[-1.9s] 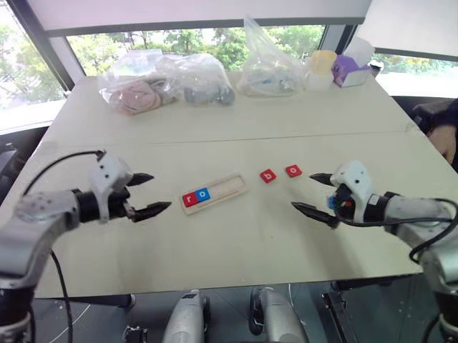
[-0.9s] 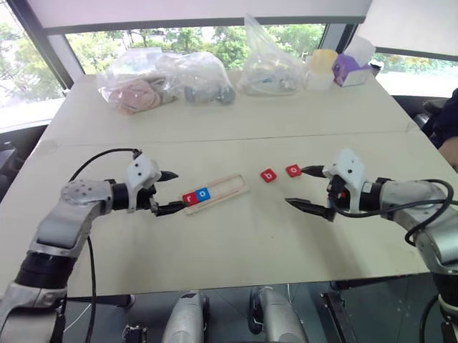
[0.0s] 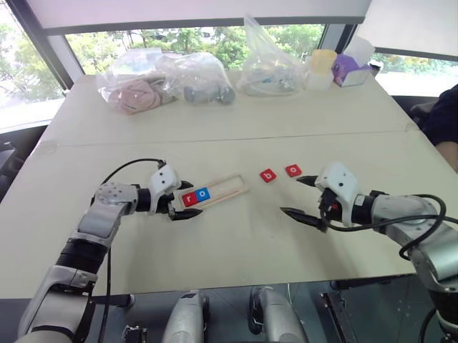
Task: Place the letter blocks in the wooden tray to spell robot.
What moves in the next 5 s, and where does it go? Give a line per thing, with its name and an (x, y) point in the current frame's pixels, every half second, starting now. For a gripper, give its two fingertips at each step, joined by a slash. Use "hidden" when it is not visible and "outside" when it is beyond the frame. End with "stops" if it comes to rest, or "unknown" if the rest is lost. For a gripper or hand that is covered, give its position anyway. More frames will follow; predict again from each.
wooden tray: (214, 194) (214, 194) (215, 196) (222, 225) (224, 233) (224, 233) (223, 231) (220, 231) stops
red letter r block: (190, 199) (190, 200) (192, 201) (196, 226) (199, 232) (198, 232) (196, 229) stops
blue letter o block: (203, 194) (203, 195) (207, 196) (214, 223) (217, 230) (217, 229) (215, 228) (213, 228) stops
red letter b block: (268, 176) (268, 176) (268, 176) (268, 176) (268, 176) (268, 176) (268, 176) (263, 175) (281, 191) (294, 209) (293, 212)
left gripper: (194, 186)/(203, 211) (194, 187)/(204, 212) (193, 190)/(202, 213) (199, 214)/(204, 242) (203, 219)/(206, 252) (205, 219)/(208, 252) (197, 213)/(204, 246) (188, 200)/(198, 236) (186, 210)/(194, 247) (183, 217)/(190, 256) (185, 211)/(193, 250)
right gripper: (296, 179)/(280, 208) (296, 180)/(279, 209) (296, 179)/(279, 208) (294, 179)/(278, 208) (290, 179)/(275, 209) (285, 176)/(268, 204) (276, 165)/(254, 182) (265, 169)/(247, 182) (283, 186)/(269, 195) (297, 203)/(284, 209) (295, 197)/(290, 216)

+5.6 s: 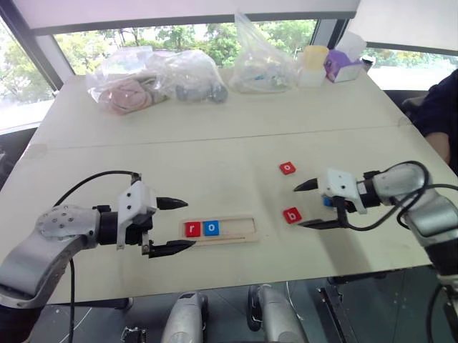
red letter b block: (292, 215) (294, 216) (276, 204) (241, 219) (232, 223) (230, 225) (230, 226) (230, 226) (228, 227) stops
red letter o block: (287, 169) (290, 169) (290, 169) (290, 169) (290, 169) (290, 169) (290, 169) hidden (289, 169) (287, 178) (286, 203)
left gripper: (188, 204)/(196, 242) (189, 203)/(198, 240) (189, 199)/(198, 237) (186, 202)/(195, 239) (182, 205)/(191, 242) (182, 203)/(192, 240) (183, 203)/(193, 240) (184, 204)/(193, 241) (188, 203)/(197, 241) (190, 197)/(199, 235) (189, 182)/(198, 222)
right gripper: (293, 190)/(297, 224) (287, 202)/(292, 229) (273, 195)/(275, 212) (237, 210)/(240, 227) (230, 214)/(233, 231) (228, 215)/(231, 233) (230, 207)/(231, 230) (250, 167)/(242, 195) (285, 155)/(271, 168) (286, 171)/(274, 183) (291, 195)/(279, 206)

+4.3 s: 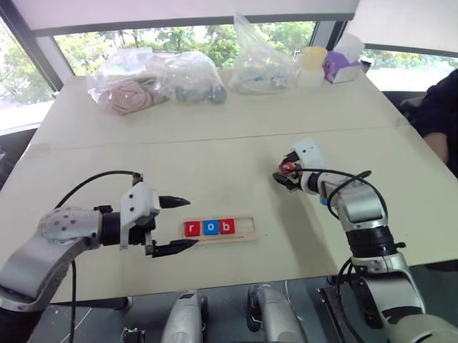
red letter o block: (287, 169) (286, 193) (286, 210) (287, 216) (285, 217) (288, 218) (273, 219) (258, 221) (249, 223) stops
left gripper: (191, 203)/(199, 241) (190, 188)/(198, 227) (191, 182)/(199, 222) (194, 185)/(202, 225) (200, 186)/(206, 227) stops
right gripper: (284, 161)/(273, 174) (289, 185)/(277, 197) (291, 201)/(280, 212) (298, 204)/(288, 228) (293, 197)/(294, 230) (282, 204)/(287, 234) (268, 207)/(272, 233) (254, 211)/(257, 231) (246, 212)/(248, 231) (244, 199)/(245, 226) (245, 183)/(243, 214)

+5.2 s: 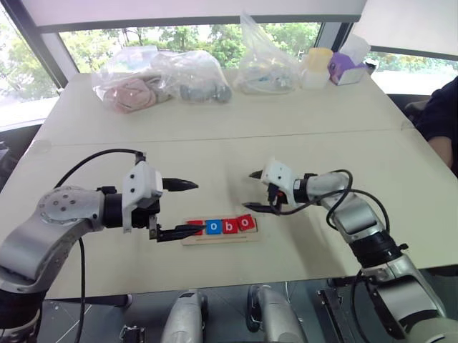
right gripper: (248, 176)/(242, 204) (250, 186)/(246, 217) (263, 190)/(259, 222) (254, 197)/(252, 230) (253, 194)/(250, 226) (255, 194)/(252, 226) (254, 195)/(250, 226) stops

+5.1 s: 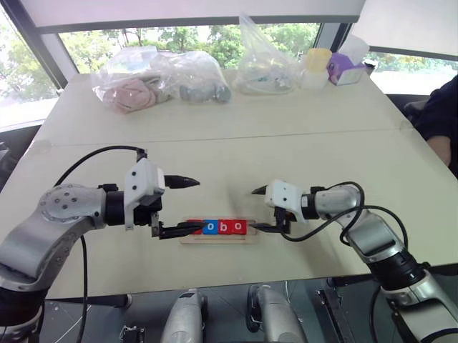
blue letter t block: hidden hidden hidden hidden hidden (334, 202) (332, 201) (329, 199) (315, 200) (286, 214) (284, 220)
right gripper: (251, 193)/(248, 225) (244, 195)/(241, 227) (243, 192)/(240, 224) (243, 189)/(241, 221) (254, 182)/(248, 212) (298, 159)/(284, 185) (326, 173)/(311, 192) (324, 184)/(312, 202) (319, 194)/(307, 203) (290, 207)/(278, 218) (294, 203)/(277, 219)

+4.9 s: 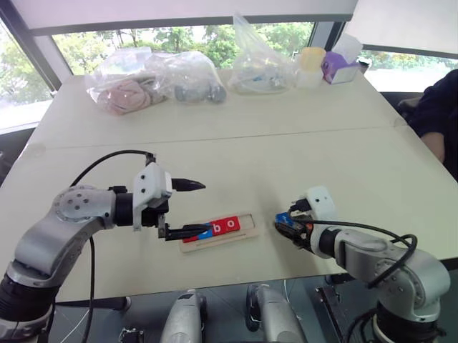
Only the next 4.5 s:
blue letter t block: (284, 219) (285, 220) (286, 220) (286, 220) (258, 222) (253, 220) (251, 220) stops
right gripper: (289, 212)/(275, 224) (297, 193)/(285, 220) (285, 206)/(287, 234) (281, 213)/(282, 229) (252, 213)/(257, 231) (248, 212)/(252, 229) (246, 211)/(249, 228) (246, 202)/(248, 222) (246, 186)/(247, 213) (247, 171)/(247, 204)

